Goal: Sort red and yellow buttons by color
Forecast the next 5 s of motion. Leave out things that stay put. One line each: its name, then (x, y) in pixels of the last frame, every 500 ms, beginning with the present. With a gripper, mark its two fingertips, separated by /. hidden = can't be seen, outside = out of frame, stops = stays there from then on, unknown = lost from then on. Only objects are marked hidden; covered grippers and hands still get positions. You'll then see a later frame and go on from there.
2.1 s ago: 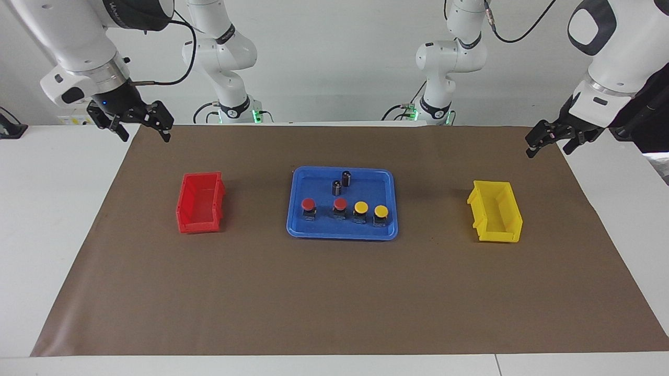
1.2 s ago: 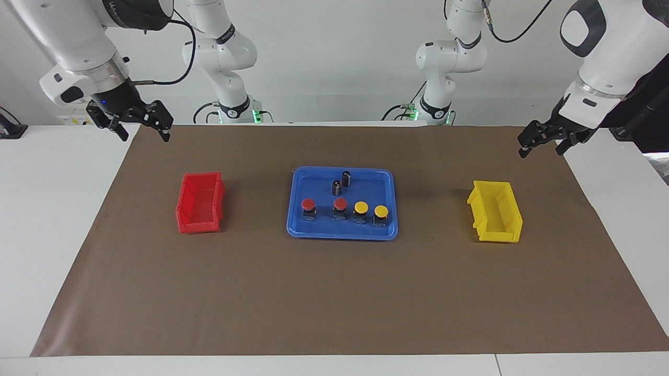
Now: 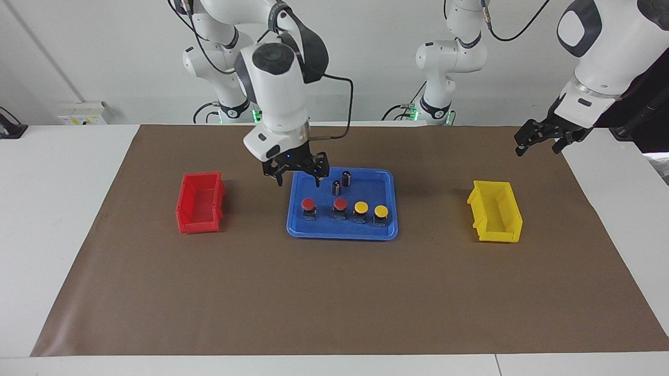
red push button: (308, 209) (308, 209) (308, 209) (308, 209) (308, 209) (283, 199) (234, 180) (203, 185) (198, 188) stops
robot's left gripper: (521, 153)/(555, 150) (517, 152)/(551, 149) (518, 150)/(550, 147) (516, 150)/(549, 147) (479, 173)/(509, 168) (403, 194)/(431, 188) (381, 205)/(405, 200) (376, 206)/(400, 202) (372, 212)/(395, 208) (372, 215)/(391, 212) (373, 217)/(389, 214)
robot's right gripper: (281, 184)/(315, 185) (292, 203)/(322, 203) (295, 207)/(321, 208) (298, 206)/(321, 207) (302, 210)/(316, 210) (281, 201)/(295, 201) (201, 175)/(215, 173) (184, 183)/(198, 181) (191, 189)/(204, 187) (196, 191)/(209, 189) (192, 191)/(211, 188)

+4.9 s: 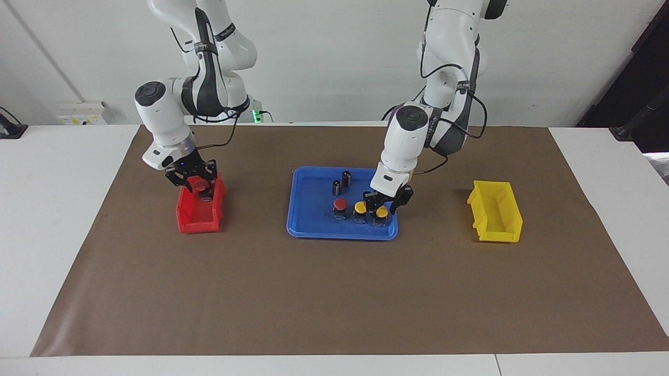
red push button: (340, 209) (340, 209) (340, 209) (340, 209) (340, 209) (340, 209) (340, 209) (340, 209) (336, 206) (271, 186) (208, 186)
yellow push button: (380, 215) (387, 210) (479, 198) (511, 205) (501, 203) (494, 202) stops
robot's left gripper: (372, 216)/(390, 213) (379, 210)/(391, 207) (477, 197)/(490, 194) (514, 203)/(525, 201) (501, 197)/(513, 195) (494, 200)/(505, 198) (491, 201)/(502, 200) (491, 198)/(507, 196) (505, 171)/(534, 168) (516, 133)/(550, 134) (450, 174)/(481, 171)
robot's right gripper: (192, 191)/(212, 188) (184, 187)/(205, 183) (227, 187)/(251, 184) (321, 203)/(346, 204) (328, 211)/(352, 213) (327, 211)/(350, 212) (327, 209)/(349, 211) (329, 207)/(351, 208) (332, 206)/(345, 207) (271, 179)/(286, 179) (182, 183)/(197, 182)

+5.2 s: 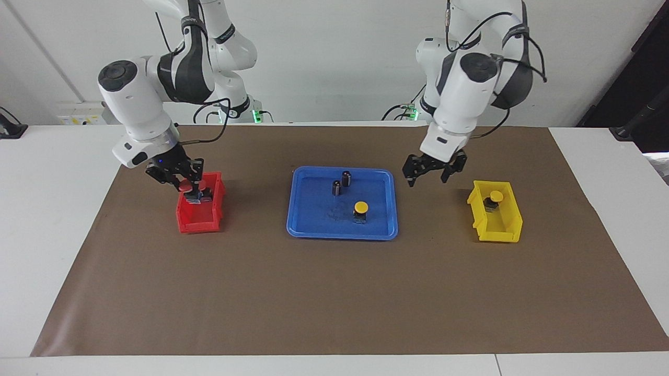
red push button: (189, 192) (198, 199) (201, 204) stops
yellow push button: (361, 212) (361, 212) (361, 212) (385, 208) (421, 202) (464, 207) (511, 219) (509, 219) (502, 222) stops
robot's left gripper: (412, 185)/(442, 181) (354, 195)/(383, 192) (349, 207)/(377, 203) (354, 212)/(369, 209) (384, 198)/(397, 194) (491, 207)/(504, 204) (511, 216)/(524, 214) (507, 216)/(519, 214) (498, 220)/(510, 217) (493, 222)/(509, 219) (501, 213)/(522, 209)
robot's right gripper: (181, 189)/(196, 188) (190, 199)/(204, 198) (194, 201)/(207, 200) (192, 202)/(205, 201) (193, 203)/(206, 202) (191, 203)/(208, 202) (184, 198)/(202, 196) (152, 155)/(185, 152) (121, 129)/(159, 127) (117, 135)/(155, 134) (115, 134)/(154, 133)

